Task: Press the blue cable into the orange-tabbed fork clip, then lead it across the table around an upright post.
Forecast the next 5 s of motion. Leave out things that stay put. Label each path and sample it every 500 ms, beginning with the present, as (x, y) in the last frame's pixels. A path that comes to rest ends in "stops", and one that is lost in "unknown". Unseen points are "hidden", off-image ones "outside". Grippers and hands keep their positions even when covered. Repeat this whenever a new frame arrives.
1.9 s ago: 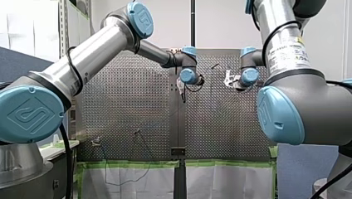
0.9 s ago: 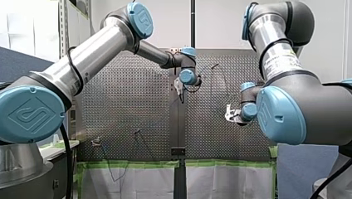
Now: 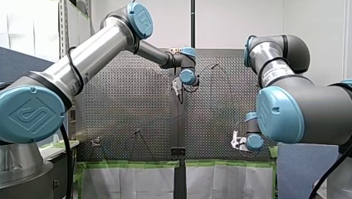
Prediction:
blue cable: (173, 108) (178, 104) (180, 102) stops
robot's left gripper: (196, 81) (195, 81) (194, 81) (194, 82) (194, 78) (196, 80) (198, 84) (198, 84) (196, 86) (194, 81) (196, 69)
robot's right gripper: (250, 147) (253, 162) (257, 173) (257, 170) (257, 170) (258, 171) (261, 176) stops

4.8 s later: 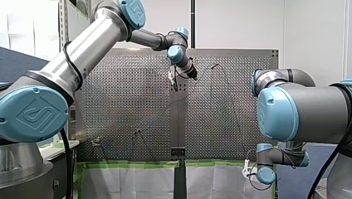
robot's left gripper: (195, 75) (196, 57) (197, 54) (204, 57) (206, 63) (205, 63) (201, 64) (201, 64) (199, 62) (194, 51) (194, 58)

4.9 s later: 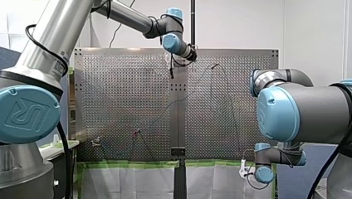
robot's left gripper: (194, 56) (193, 65) (191, 75) (187, 84) (175, 92) (163, 100) (156, 107) (151, 118) (146, 125) stops

